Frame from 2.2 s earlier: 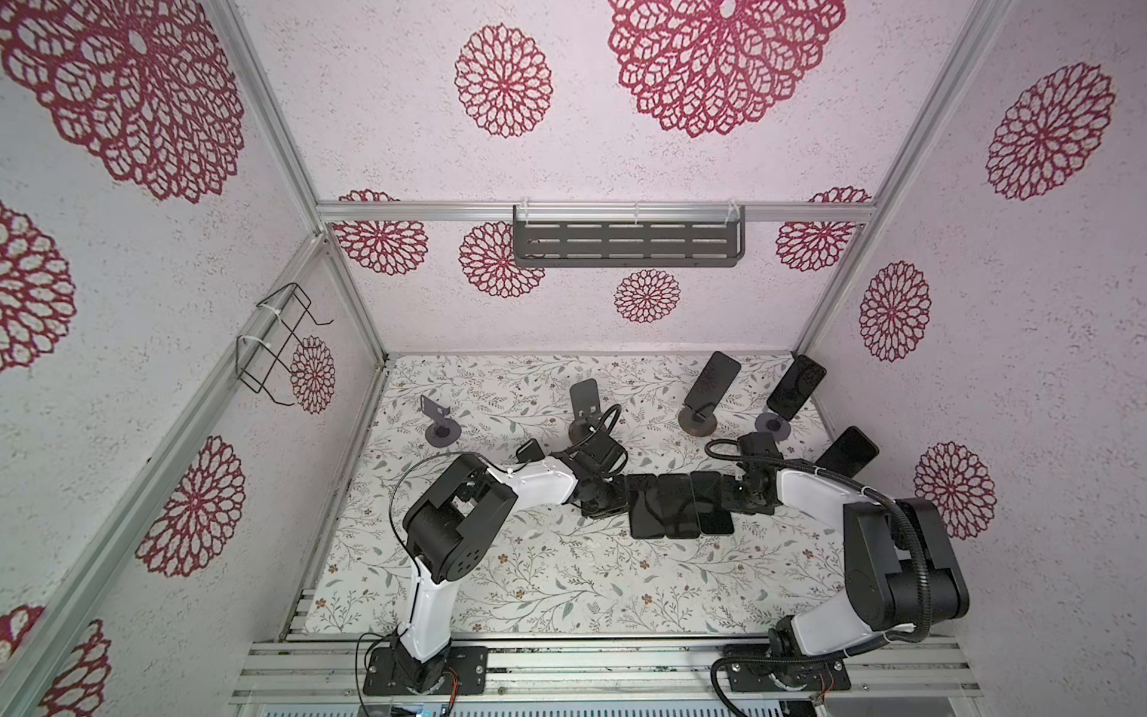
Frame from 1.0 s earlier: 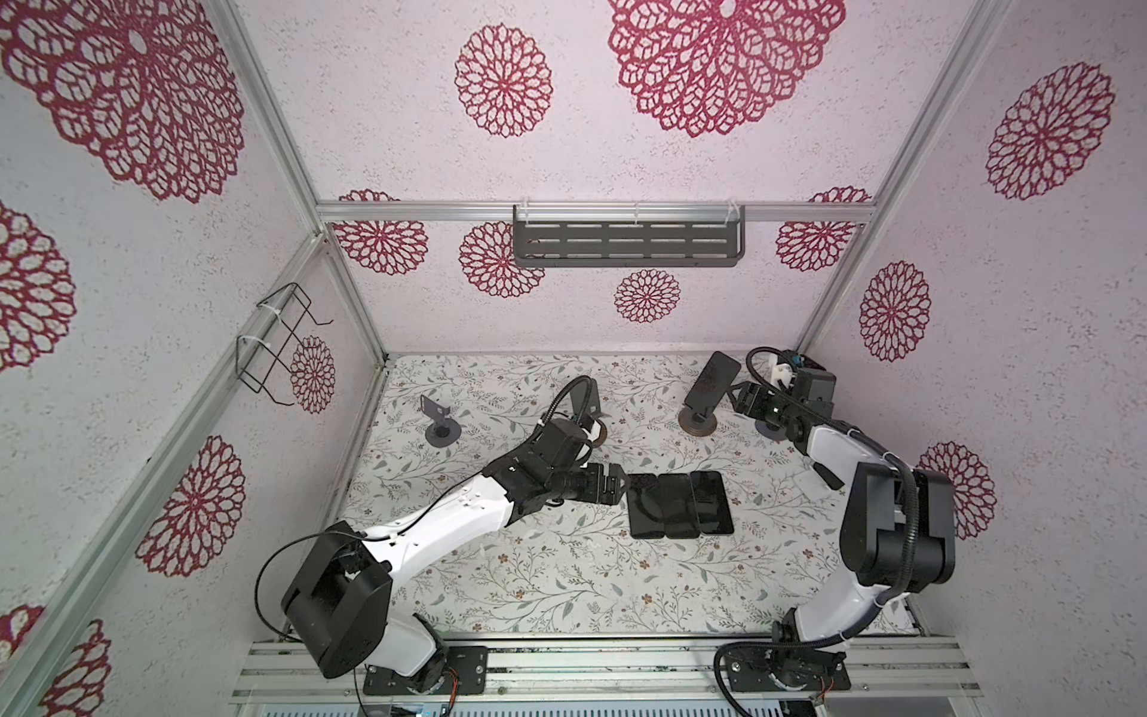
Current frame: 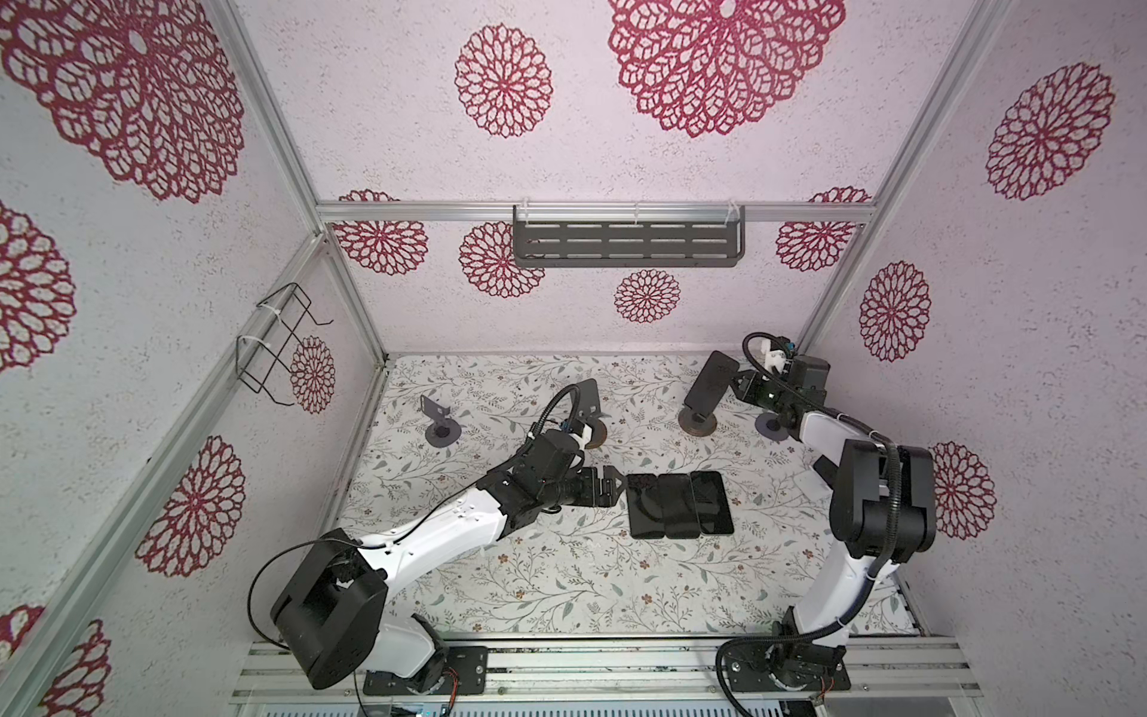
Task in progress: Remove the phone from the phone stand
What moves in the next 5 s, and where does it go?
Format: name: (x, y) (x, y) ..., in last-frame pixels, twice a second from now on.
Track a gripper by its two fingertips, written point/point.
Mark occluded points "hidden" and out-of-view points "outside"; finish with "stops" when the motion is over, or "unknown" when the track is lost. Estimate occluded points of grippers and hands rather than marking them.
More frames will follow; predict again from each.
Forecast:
black phone: (711, 384) (713, 387) (709, 393) (681, 415) (660, 434) (655, 439) (641, 451) (602, 489) (599, 500) stops
robot's left gripper: (585, 481)/(625, 482) (590, 469)/(630, 472) (595, 460)/(635, 465) (630, 419)/(667, 427) (640, 431)/(675, 441) (641, 439)/(671, 447) (632, 447)/(660, 452) (584, 489)/(618, 487) (581, 499)/(614, 498) (586, 504)/(619, 504) (590, 503)/(623, 504)
robot's right gripper: (728, 373)/(733, 375) (736, 363)/(738, 363) (737, 372)/(738, 372) (710, 393)/(711, 393) (674, 423)/(675, 424) (670, 423)/(671, 423) (668, 418)/(683, 421) (708, 446)/(727, 450) (718, 461)/(737, 467) stops

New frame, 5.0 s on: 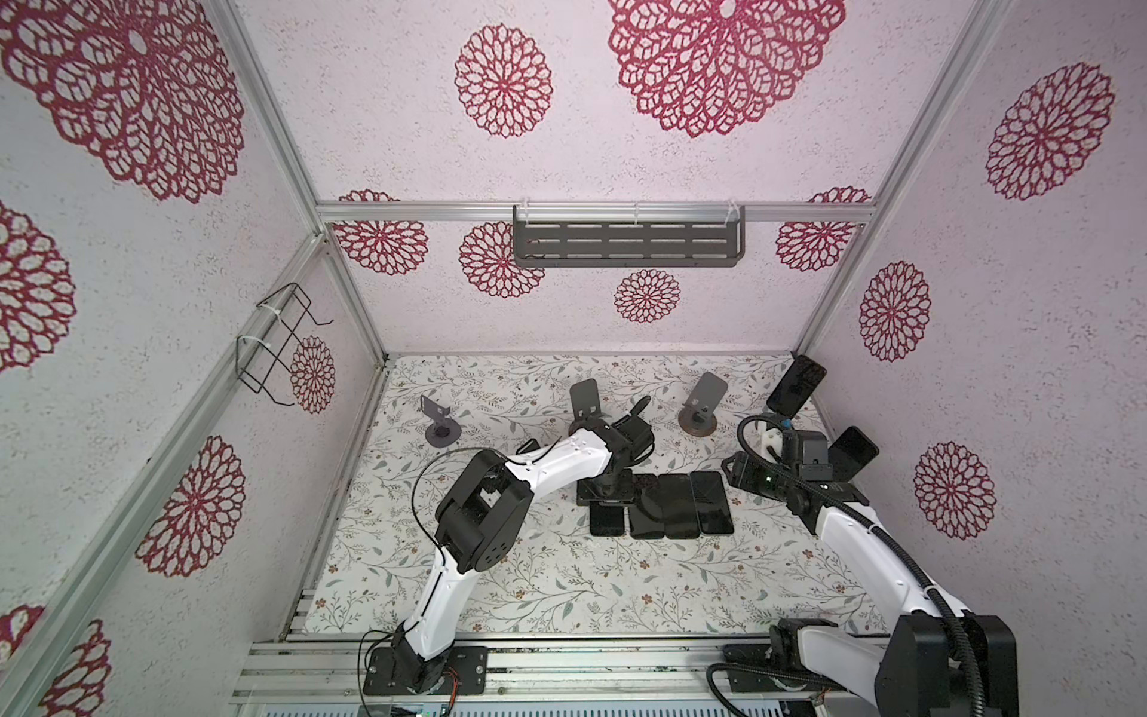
robot's left gripper: (590, 503)/(623, 504) (594, 505)/(626, 505) (594, 509)/(627, 509) (592, 511)/(630, 510) (594, 512)/(632, 509) (591, 507)/(631, 504) (589, 478)/(633, 480) (559, 406)/(603, 413) (533, 425)/(576, 427) stops
robot's right gripper: (723, 463)/(742, 469) (724, 463)/(744, 469) (724, 463)/(744, 469) (724, 466)/(744, 472) (724, 466)/(744, 472) (725, 467)/(745, 474) (731, 458)/(752, 464) (759, 417)/(785, 421) (860, 413)/(890, 424) (855, 404)/(881, 415) (829, 371)/(849, 379)

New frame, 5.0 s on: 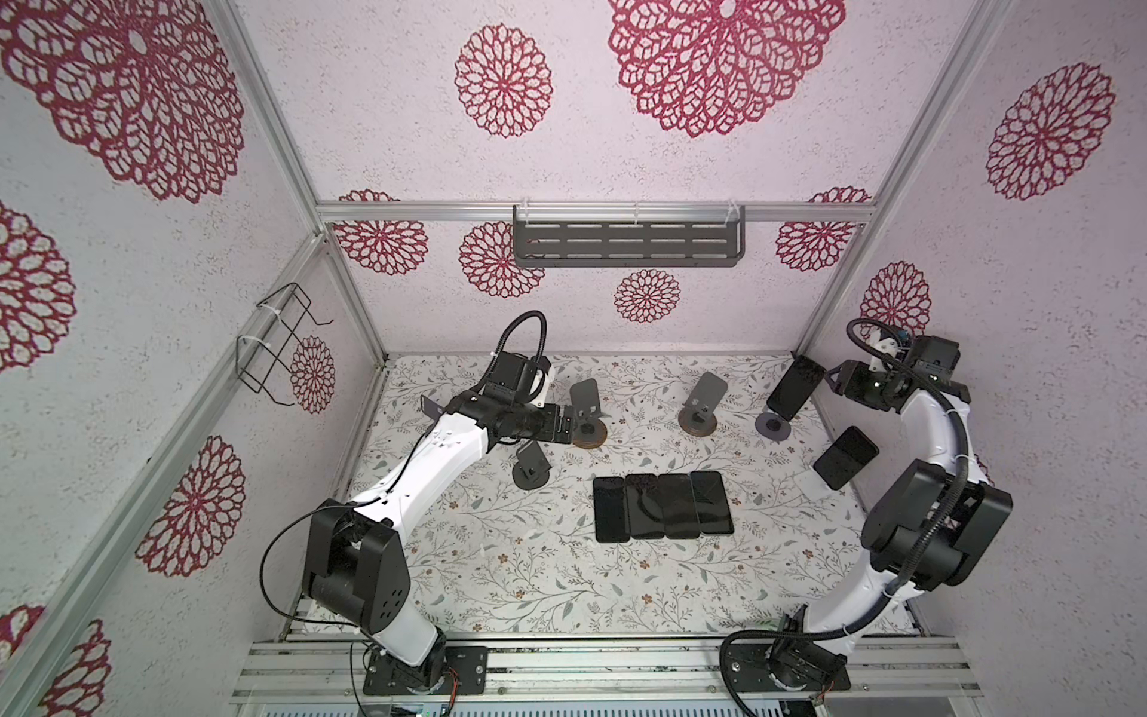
black phone: (796, 385) (795, 385) (792, 385) (791, 383) (792, 382) (801, 366) (771, 348) (702, 384) (642, 440) (627, 455) (625, 457)
robot's left gripper: (537, 422)/(579, 427) (539, 425)/(579, 431) (541, 426)/(581, 432) (541, 426)/(581, 432) (541, 427)/(581, 434) (541, 424)/(581, 432) (547, 420)/(587, 432) (559, 424)/(597, 442) (582, 435)/(619, 461) (599, 439)/(639, 463) (606, 444)/(646, 466)
robot's right gripper: (829, 371)/(849, 379) (816, 359)/(832, 365) (811, 361)/(823, 366) (811, 365)/(818, 368) (811, 365)/(815, 366) (821, 351)/(825, 352) (792, 329)/(796, 330) (715, 366)/(719, 365) (653, 422)/(657, 421) (642, 434)/(645, 433) (640, 435)/(643, 434)

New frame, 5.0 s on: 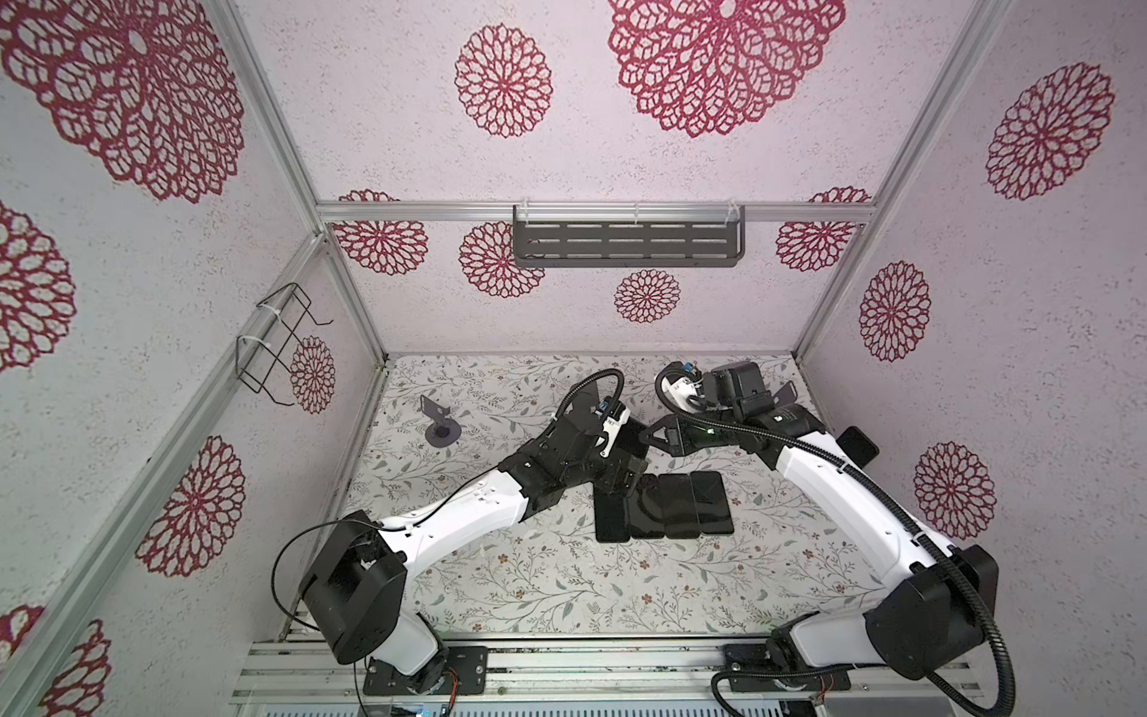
black phone: (625, 457) (625, 457) (619, 461) (597, 473) (575, 497) (577, 502) stops
robot's left gripper: (606, 444)/(646, 466) (610, 447)/(644, 466) (610, 451)/(640, 467) (580, 469)/(613, 476) (559, 497)/(593, 494) (559, 505)/(594, 502) (560, 508)/(593, 504) (560, 514)/(593, 510) (558, 513)/(598, 508) stops
robot's right gripper: (640, 435)/(643, 434) (640, 435)/(643, 434) (636, 436)/(643, 433) (656, 445)/(674, 443) (675, 454)/(695, 454) stops

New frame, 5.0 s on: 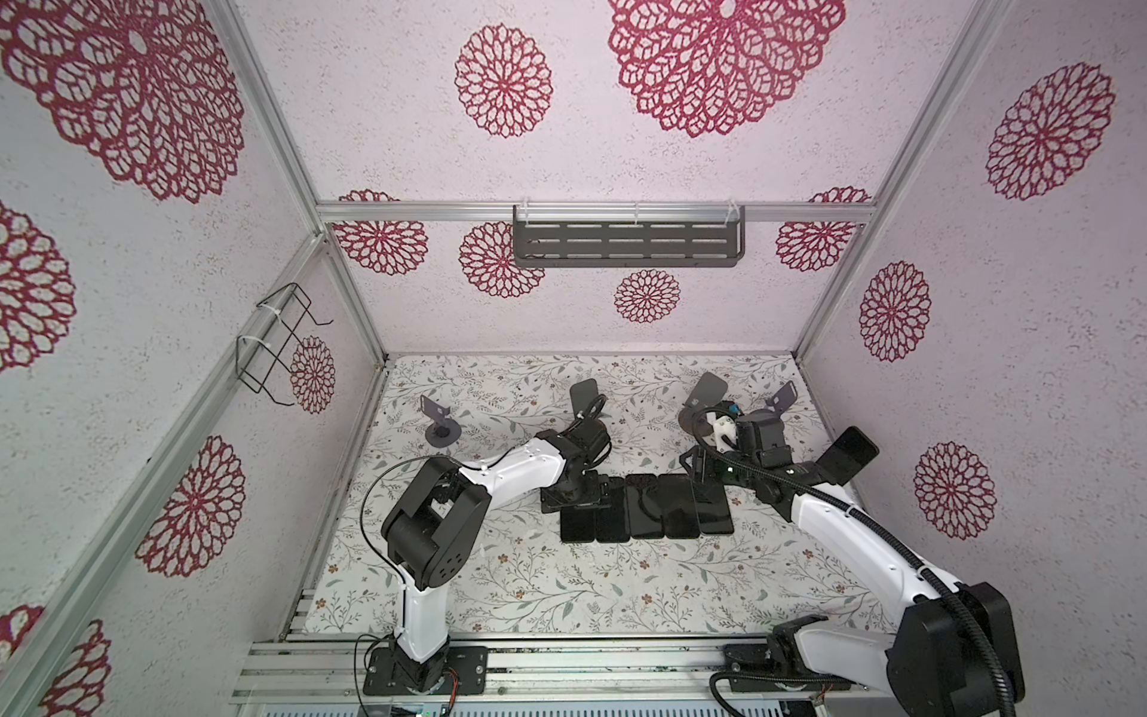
robot's left gripper: (559, 508)/(601, 503) (575, 491)/(617, 490) (572, 423)/(614, 426) (534, 402)/(575, 401) (537, 406)/(577, 405) stops
robot's right gripper: (681, 458)/(700, 459) (697, 449)/(719, 450) (817, 418)/(849, 428) (896, 427)/(940, 447) (875, 432)/(910, 451) (859, 432)/(888, 447) (855, 432)/(878, 444) (851, 430)/(867, 438) (848, 430)/(857, 435) stops

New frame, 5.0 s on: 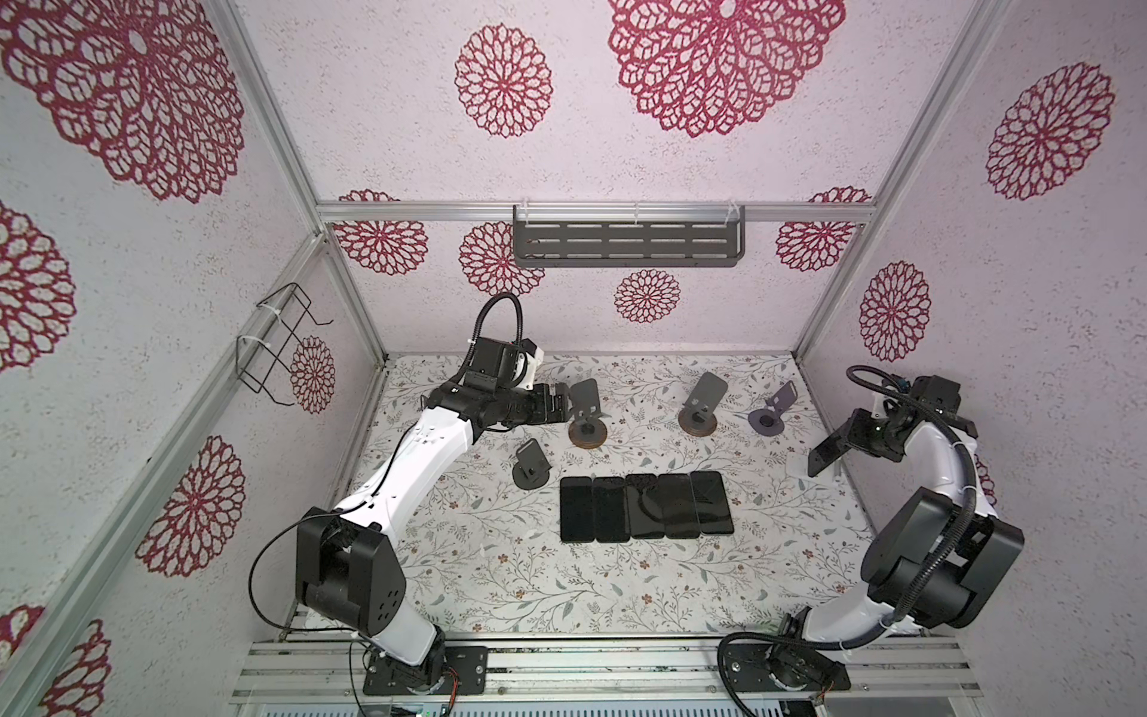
black phone: (833, 446) (830, 439) (786, 431) (695, 451) (653, 470) (647, 471) stops
robot's left gripper: (540, 410)/(578, 405) (542, 407)/(580, 402) (551, 413)/(589, 415) (597, 429)/(632, 456) (620, 446)/(648, 489) (625, 455)/(650, 499) (621, 451)/(646, 491) (619, 447)/(646, 488) (618, 448)/(644, 486) stops
robot's right gripper: (844, 430)/(849, 432) (839, 423)/(844, 425) (800, 411)/(805, 412) (701, 435)/(704, 435) (669, 452)/(671, 452) (652, 445)/(654, 445) stops

